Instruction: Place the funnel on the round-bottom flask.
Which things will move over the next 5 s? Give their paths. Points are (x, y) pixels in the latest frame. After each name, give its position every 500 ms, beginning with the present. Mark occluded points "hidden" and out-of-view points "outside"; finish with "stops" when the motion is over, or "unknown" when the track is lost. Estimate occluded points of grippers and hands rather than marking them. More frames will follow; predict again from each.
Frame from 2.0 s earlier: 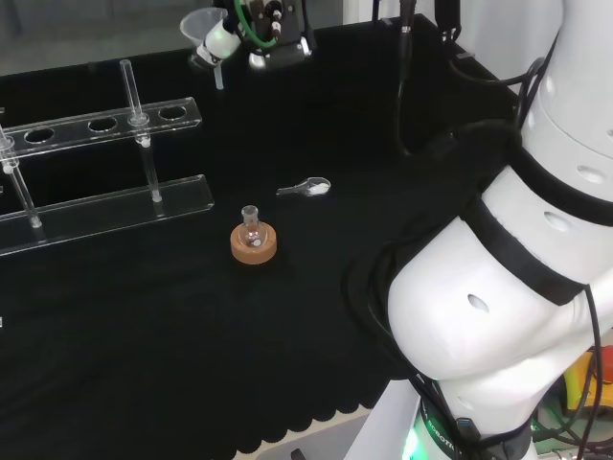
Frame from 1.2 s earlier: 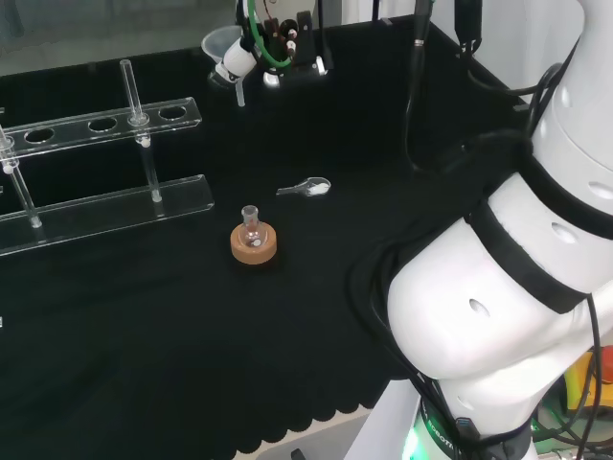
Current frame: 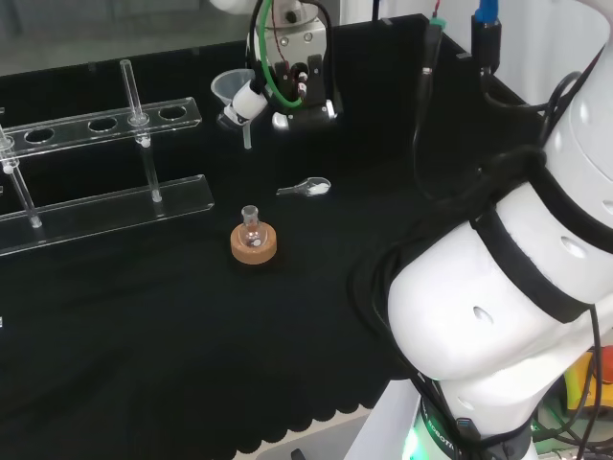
translucent plastic funnel: (239, 103) (257, 117) (249, 129) (246, 141) (244, 150) (241, 155) (240, 162) (240, 165) (242, 168) stops
robot's hand: (255, 110) (271, 125) (264, 137) (260, 148) (258, 156) (256, 162) (254, 169) (255, 171) stops

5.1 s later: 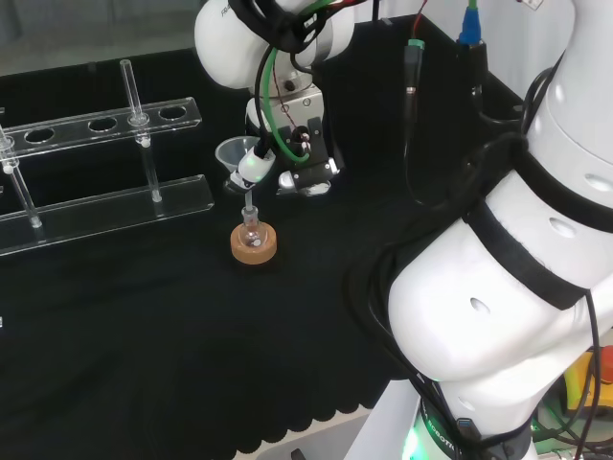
translucent plastic funnel: (243, 170) (249, 168) (257, 169) (251, 174) (249, 182) (247, 189) (248, 196) stops
robot's hand: (258, 174) (266, 172) (271, 173) (266, 177) (263, 185) (260, 192) (260, 201) (260, 202) (262, 203) (254, 200) (255, 188)

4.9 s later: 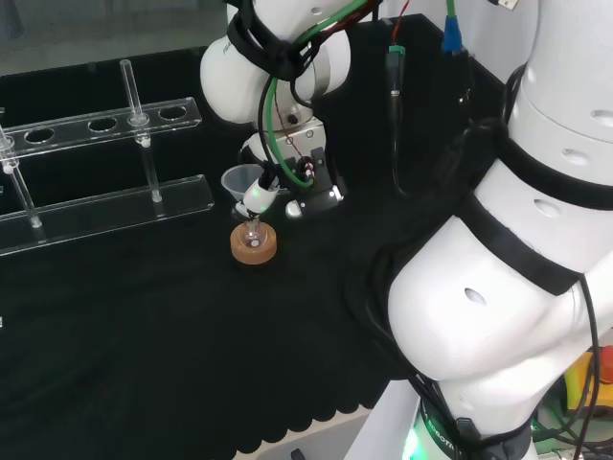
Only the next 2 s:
robot's hand: (258, 192) (243, 177) (240, 163) (237, 120) (229, 91)

